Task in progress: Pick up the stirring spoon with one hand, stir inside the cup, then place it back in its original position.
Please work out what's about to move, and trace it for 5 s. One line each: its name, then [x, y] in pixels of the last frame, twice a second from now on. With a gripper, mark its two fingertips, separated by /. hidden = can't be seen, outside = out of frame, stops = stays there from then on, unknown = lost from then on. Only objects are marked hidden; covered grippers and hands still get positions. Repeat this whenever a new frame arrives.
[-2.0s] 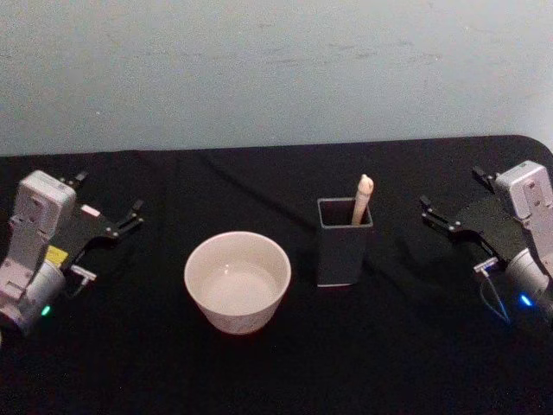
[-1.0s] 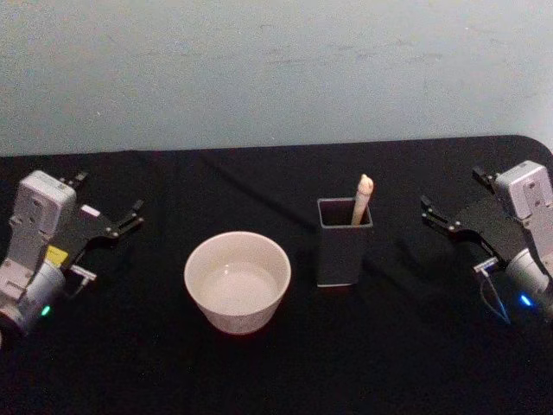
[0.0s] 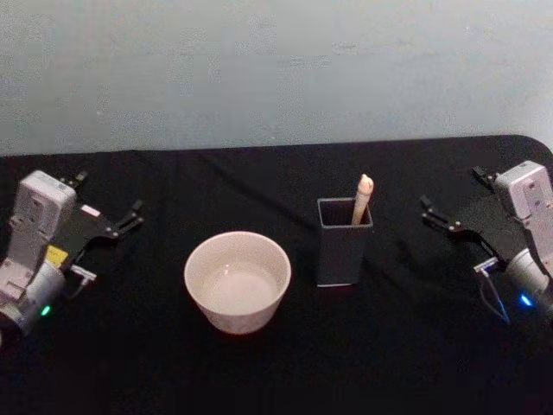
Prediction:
metal spoon with cream handle: [355, 223] [355, 223] [355, 223] [355, 223] [355, 223] [355, 223] [356, 222] [359, 202] [365, 161] [367, 123] [305, 146]
robot's right gripper: [427, 201]/[477, 173] [413, 195]/[463, 166] [372, 219]/[415, 188] [347, 208]/[391, 183] [343, 201]/[388, 178] [344, 200]/[386, 178] [354, 194]/[376, 183] [360, 192]/[370, 187] [361, 166]/[371, 161] [382, 79]/[393, 73] [312, 106]/[322, 98]

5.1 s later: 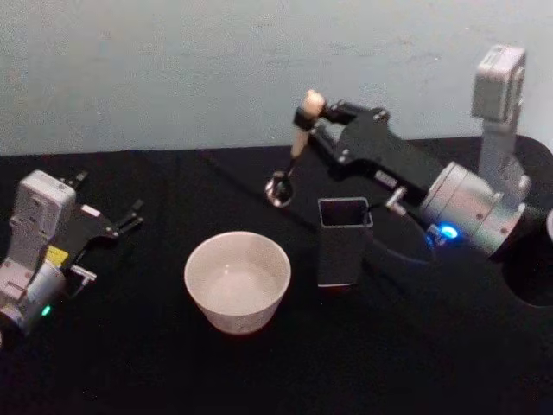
metal spoon with cream handle: [296, 150] [260, 203] [250, 230] [243, 241] [250, 241] [250, 249] [240, 266] [237, 254] [248, 241] [252, 247] [241, 261]
robot's right gripper: [302, 114]/[311, 106] [256, 178]/[263, 168] [243, 205]/[251, 195] [236, 216]/[244, 206] [238, 213]/[246, 203] [261, 227]/[269, 217] [238, 246]/[246, 235] [228, 223]/[236, 213] [240, 212]/[248, 203] [257, 219]/[265, 210] [237, 246]/[245, 236]

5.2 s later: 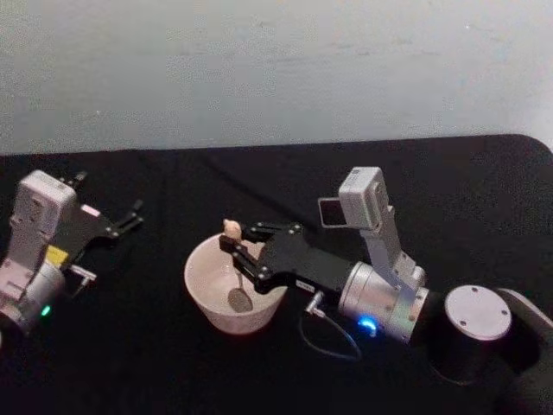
metal spoon with cream handle: [237, 266] [225, 252] [237, 239] [251, 239] [238, 253] [226, 261] [221, 242] [236, 233] [251, 236] [254, 259] [232, 253]
robot's right gripper: [226, 239]/[234, 230] [214, 222]/[223, 214] [227, 208]/[236, 200] [242, 208]/[251, 200] [246, 227]/[254, 219] [213, 234]/[221, 225] [211, 209]/[219, 202] [226, 200]/[235, 193] [242, 204]/[251, 196] [244, 228]/[253, 219] [213, 235]/[222, 227]

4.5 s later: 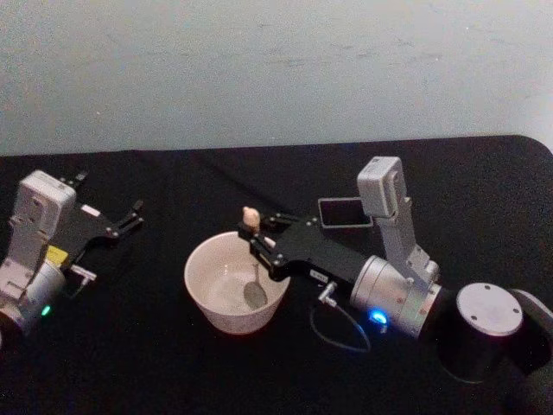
metal spoon with cream handle: [254, 259] [232, 253] [224, 246] [235, 236] [249, 207] [291, 156] [344, 142] [358, 166] [349, 190] [347, 210] [346, 218]
robot's right gripper: [244, 228]/[253, 219] [213, 235]/[222, 227] [214, 209]/[223, 201] [224, 206]/[233, 198] [236, 179]/[245, 171] [290, 107]/[301, 99] [356, 99]/[367, 92] [363, 129]/[373, 123] [345, 158]/[355, 153] [347, 178]/[357, 174] [347, 189]/[357, 185]

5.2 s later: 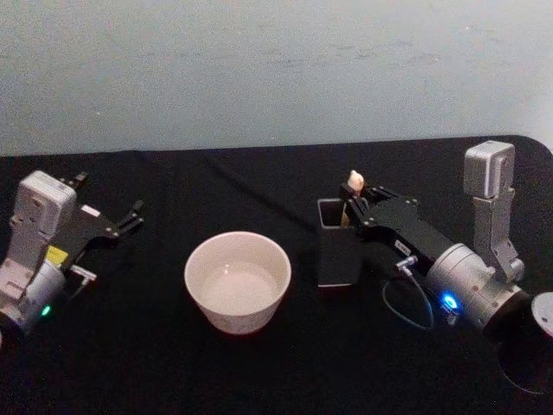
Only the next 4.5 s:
robot's right gripper: [347, 190]/[357, 185] [345, 190]/[359, 184] [334, 193]/[368, 179] [336, 172]/[382, 153] [413, 134]/[468, 118] [400, 207]/[450, 188] stops

